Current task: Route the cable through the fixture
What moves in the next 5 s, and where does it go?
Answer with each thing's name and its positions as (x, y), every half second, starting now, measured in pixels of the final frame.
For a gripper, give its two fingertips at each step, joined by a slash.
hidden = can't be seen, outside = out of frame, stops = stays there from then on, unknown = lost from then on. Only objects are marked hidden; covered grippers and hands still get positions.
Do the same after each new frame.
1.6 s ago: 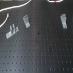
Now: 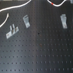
white cable with red marker: (55, 5) (55, 6) (55, 7) (55, 9) (55, 9) (55, 9) (54, 10) (55, 10) (54, 11) (54, 11) (54, 12)
robot gripper: (72, 3)/(71, 1) (70, 5)/(69, 3) (67, 7)/(67, 5) (65, 9)/(65, 7) (64, 10)/(64, 8) (63, 12)/(63, 9) (62, 14)/(61, 12) (62, 15)/(61, 13) (60, 16)/(60, 14) (59, 17)/(59, 14) (59, 18)/(58, 15)

